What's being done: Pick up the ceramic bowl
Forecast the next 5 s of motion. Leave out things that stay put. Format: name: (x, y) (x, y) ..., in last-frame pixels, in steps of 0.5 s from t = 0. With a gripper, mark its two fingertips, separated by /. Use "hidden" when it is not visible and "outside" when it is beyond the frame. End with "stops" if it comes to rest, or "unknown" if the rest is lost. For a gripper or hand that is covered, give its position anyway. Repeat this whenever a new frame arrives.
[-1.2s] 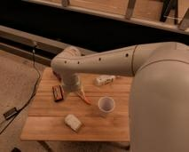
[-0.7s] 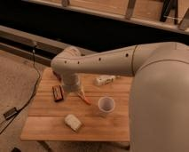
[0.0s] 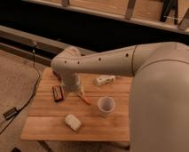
robot's right gripper: (65, 100)/(84, 98) (65, 100)/(84, 98) (65, 100)/(84, 98) (66, 100)/(84, 98) (67, 92)/(84, 89) (64, 84)/(79, 80) (61, 78)/(76, 75) (63, 75)/(76, 74) (64, 76)/(77, 75) (67, 78)/(75, 78) (71, 78)/(72, 78)

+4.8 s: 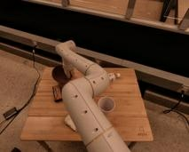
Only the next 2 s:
dark purple ceramic bowl: (61, 74) (63, 75) (64, 74) (66, 73) (67, 73)
robot's right gripper: (71, 78)/(72, 78) (72, 78)/(73, 78) (73, 76)/(74, 76) (74, 75)/(75, 75) (78, 74)/(79, 74)

